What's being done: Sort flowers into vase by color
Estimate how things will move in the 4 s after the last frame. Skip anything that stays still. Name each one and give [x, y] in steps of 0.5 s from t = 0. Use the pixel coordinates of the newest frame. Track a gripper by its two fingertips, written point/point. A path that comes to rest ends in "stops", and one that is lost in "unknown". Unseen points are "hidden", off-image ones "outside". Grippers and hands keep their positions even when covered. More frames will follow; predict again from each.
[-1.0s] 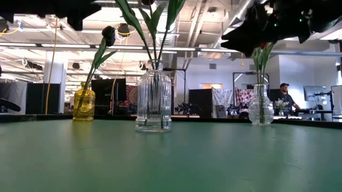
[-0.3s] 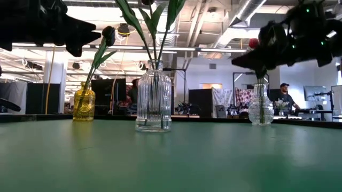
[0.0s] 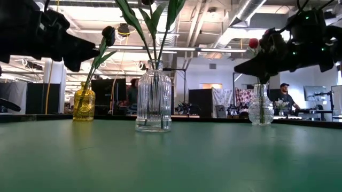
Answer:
robot's left gripper: [99, 52]/[95, 46] [99, 63]/[97, 58] [94, 73]/[93, 70] [94, 66]/[93, 63] stops
robot's right gripper: [233, 69]/[233, 69] [237, 74]/[237, 74] [239, 85]/[239, 85] [240, 88]/[240, 88] [243, 95]/[243, 95] [245, 98]/[245, 98] stops

